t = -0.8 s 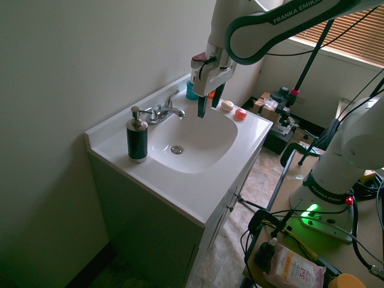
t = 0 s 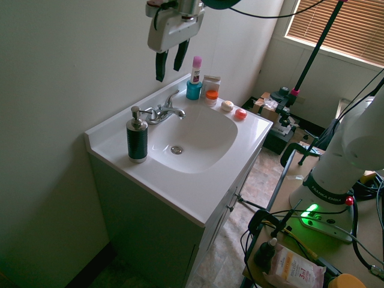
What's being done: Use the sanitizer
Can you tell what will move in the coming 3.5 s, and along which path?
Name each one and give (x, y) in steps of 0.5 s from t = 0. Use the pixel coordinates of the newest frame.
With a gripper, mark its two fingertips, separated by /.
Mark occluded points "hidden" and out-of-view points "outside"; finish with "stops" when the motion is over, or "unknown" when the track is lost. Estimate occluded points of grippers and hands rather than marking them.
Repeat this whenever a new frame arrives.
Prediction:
robot gripper: (160, 81)/(176, 70) (145, 87)/(158, 78) (132, 94)/(141, 87) (134, 105)/(138, 102) (137, 110)/(138, 109) (137, 113)/(138, 112) (154, 102)/(156, 101) (172, 89)/(174, 88)

